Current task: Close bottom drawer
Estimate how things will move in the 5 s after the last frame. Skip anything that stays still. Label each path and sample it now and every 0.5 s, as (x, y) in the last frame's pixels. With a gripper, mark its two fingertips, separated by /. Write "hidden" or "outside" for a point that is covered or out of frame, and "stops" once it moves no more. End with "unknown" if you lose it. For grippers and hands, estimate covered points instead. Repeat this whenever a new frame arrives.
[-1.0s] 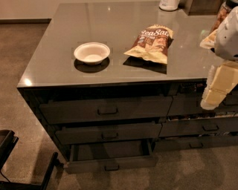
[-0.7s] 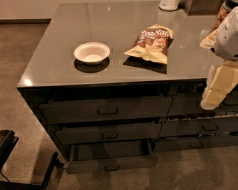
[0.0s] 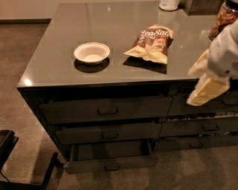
robot gripper with yellow fingers: (189, 102)/(189, 73) (177, 114)/(177, 94) (165, 125)/(166, 115) (156, 139)/(156, 135) (151, 159)/(151, 155) (145, 167)/(146, 164) (143, 173)/(143, 170) (142, 178)/(142, 175) (141, 183)/(142, 180) (139, 181)/(140, 178) (137, 180)/(138, 177)

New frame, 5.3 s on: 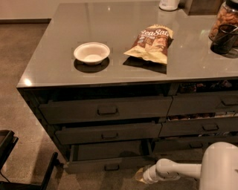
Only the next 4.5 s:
dark gray drawer with black handle: (111, 156) (111, 156) (111, 156) (111, 156) (111, 156) (111, 154) (110, 152) (110, 150) (110, 148) (110, 148)
robot gripper with yellow fingers: (136, 179)/(136, 176) (136, 178)/(136, 175) (135, 177)/(135, 173) (134, 173)/(134, 170) (133, 169)/(133, 166) (133, 165)/(134, 162) (133, 161)/(134, 158) (132, 156)/(133, 154) (130, 153)/(131, 150) (130, 153)/(132, 150)

